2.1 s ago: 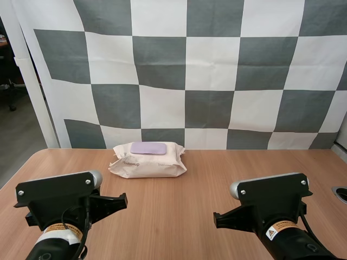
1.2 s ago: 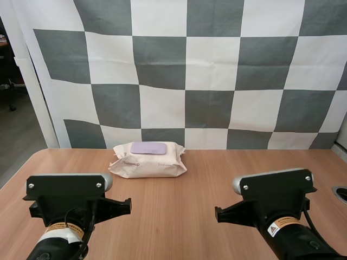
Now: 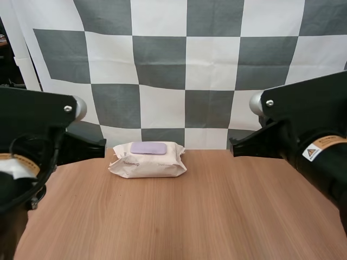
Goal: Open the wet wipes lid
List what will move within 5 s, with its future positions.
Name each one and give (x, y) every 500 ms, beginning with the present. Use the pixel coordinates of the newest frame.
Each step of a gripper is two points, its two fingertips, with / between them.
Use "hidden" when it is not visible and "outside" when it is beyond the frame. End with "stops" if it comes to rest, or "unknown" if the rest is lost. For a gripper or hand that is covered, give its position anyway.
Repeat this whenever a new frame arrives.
wet wipes pack with purple lid: (147, 160) (147, 160) (147, 160) (147, 160) (147, 160) (147, 160) (148, 160) (154, 161) (158, 163) stops
robot's left gripper: (60, 115)/(63, 116) (75, 117)/(80, 119) (82, 135)/(111, 148) (103, 152)/(127, 164) (101, 171)/(124, 178) (122, 155)/(141, 161) (125, 161)/(136, 174) (136, 165)/(137, 166) (144, 169)/(144, 169) (142, 169)/(142, 169) (140, 169)/(140, 169)
robot's right gripper: (266, 115)/(266, 115) (239, 128)/(240, 127) (215, 142)/(241, 129) (213, 146)/(238, 131) (214, 145)/(238, 130) (213, 145)/(237, 130) (213, 146)/(236, 129) (198, 150)/(216, 131) (172, 160)/(182, 138) (166, 158)/(172, 135) (160, 153)/(168, 131)

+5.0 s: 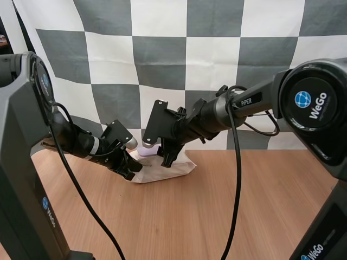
robot's left gripper: (140, 169)/(140, 169) (139, 169)/(139, 169) (140, 177)/(140, 178) (140, 177)/(140, 177) (142, 177)/(142, 177) (142, 176)/(142, 177) (142, 177)/(142, 177) (143, 177)/(143, 177) stops
robot's right gripper: (160, 153)/(168, 131) (160, 161)/(166, 139) (161, 150)/(164, 140) (160, 162)/(162, 147) (160, 164)/(162, 149) (161, 153)/(161, 153) (159, 141)/(159, 141) (153, 129)/(153, 129) (149, 130)/(149, 130) (147, 142)/(147, 142) (151, 116)/(151, 116)

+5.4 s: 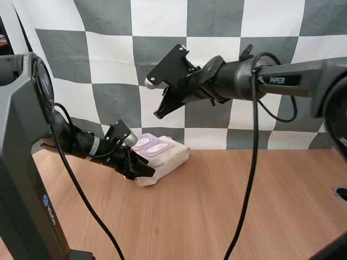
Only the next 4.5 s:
robot's left gripper: (148, 169)/(153, 177) (133, 130)/(144, 148) (145, 115)/(157, 132) (184, 96)/(184, 96) (141, 128)/(141, 128) (115, 172)/(115, 172) (107, 175)/(107, 175) (104, 182)/(104, 182) (104, 183)/(104, 183) (106, 185)/(106, 185)
robot's right gripper: (163, 96)/(163, 96) (216, 59)/(216, 59) (227, 22)/(227, 22) (248, 29)/(248, 29) (252, 107)/(252, 107) (245, 152)/(245, 152) (245, 167)/(245, 167) (240, 178)/(240, 178) (240, 192)/(240, 192) (245, 194)/(245, 194)

